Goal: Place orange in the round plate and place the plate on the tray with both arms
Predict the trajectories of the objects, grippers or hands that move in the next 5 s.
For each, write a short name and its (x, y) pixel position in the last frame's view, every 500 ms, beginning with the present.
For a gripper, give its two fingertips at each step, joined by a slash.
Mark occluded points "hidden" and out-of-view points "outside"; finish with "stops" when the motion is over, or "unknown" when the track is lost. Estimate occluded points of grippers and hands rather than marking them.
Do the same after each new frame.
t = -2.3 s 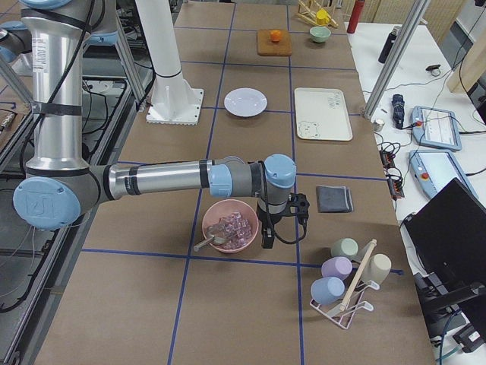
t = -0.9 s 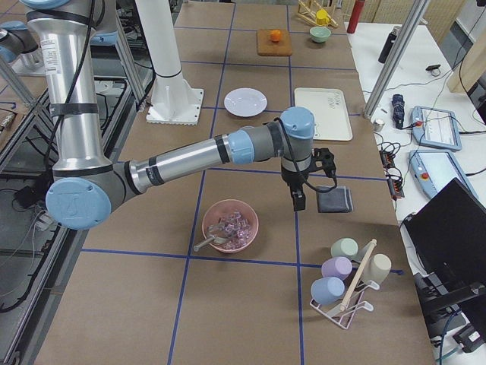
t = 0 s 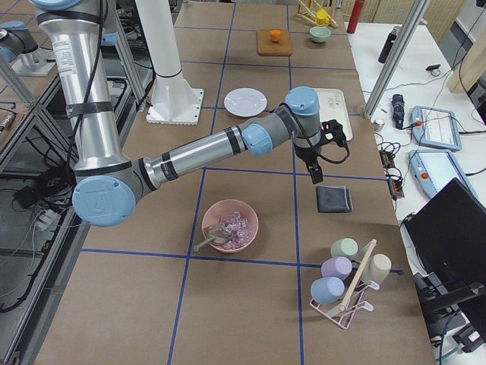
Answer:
orange: (275, 36) (275, 36) (275, 36) (275, 36) (275, 36) (275, 36) (274, 40) (273, 44) (263, 64) (253, 87) (245, 103)
robot's left gripper: outside (277, 10)/(274, 15) (275, 25)/(272, 30) (277, 34)/(274, 40) (276, 37)/(273, 43) (275, 41)/(272, 45) (278, 35)/(277, 39) (274, 50)/(275, 55) (258, 77)/(260, 84) (246, 97)/(248, 104) (246, 103)/(248, 111)
robot's right gripper: (305, 160)/(314, 180) (291, 138)/(294, 156) (284, 131)/(286, 150) (284, 131)/(286, 149) (284, 132)/(286, 150) (284, 132)/(286, 150) (284, 130)/(287, 148) (286, 117)/(285, 136) (284, 105)/(278, 124) (274, 98)/(267, 117) (268, 95)/(262, 113)

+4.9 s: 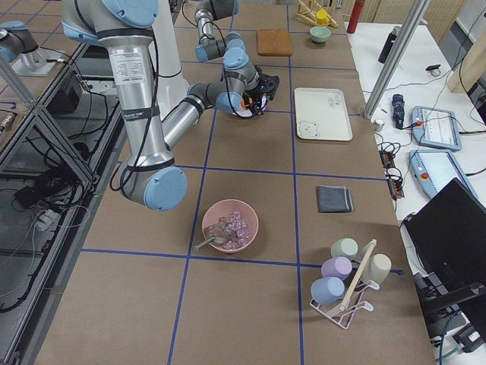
orange: (245, 103) (245, 103) (245, 103) (245, 103) (245, 103) (245, 103) (245, 103) (248, 103) (252, 103) (256, 103) (272, 98)
white round plate: (245, 102) (245, 102) (245, 102) (245, 102) (245, 102) (245, 102) (245, 102) (247, 101) (249, 101) (252, 100) (267, 94)
robot's left gripper: (246, 103)/(247, 111) (247, 98)/(248, 107) (267, 66)/(267, 75) (286, 37)/(284, 46) (291, 10)/(288, 19) outside/(279, 0) outside outside outside outside outside
robot's right gripper: (270, 96)/(263, 114) (265, 94)/(259, 112) (257, 92)/(250, 109) (243, 91)/(234, 107) (238, 95)/(228, 109) (238, 101)/(228, 115) (239, 103)/(229, 117) (239, 106)/(231, 117) (239, 110)/(237, 113) (244, 105)/(243, 106) (249, 97)/(249, 99)

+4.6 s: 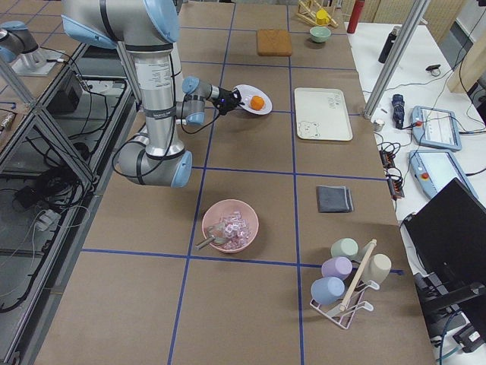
orange: (257, 103) (275, 97) (293, 91) (310, 95) (327, 102) (332, 106) (336, 109) (338, 110) hidden hidden hidden
white round plate: (252, 100) (269, 93) (287, 87) (303, 91) (320, 100) (325, 103) (330, 107) (332, 108) hidden hidden hidden
robot's right gripper: (244, 104)/(244, 105) (251, 97)/(250, 98) (272, 92)/(272, 93) (293, 97)/(292, 98) (313, 102)/(313, 104) (322, 105)/(321, 106) (318, 101)/(313, 108) (315, 94)/(305, 109) (315, 106)/(310, 120) (323, 145)/(329, 162) (307, 194)/(315, 217)

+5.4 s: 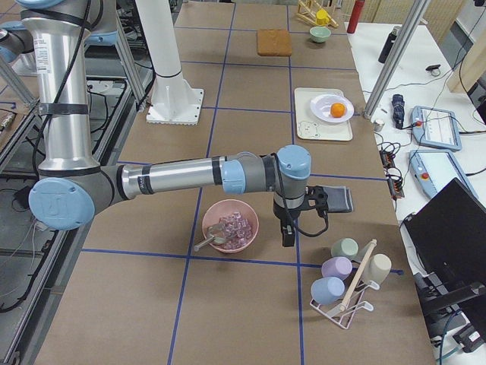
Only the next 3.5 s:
robot's right gripper: (281, 219)/(285, 245) (274, 220)/(276, 247) stops

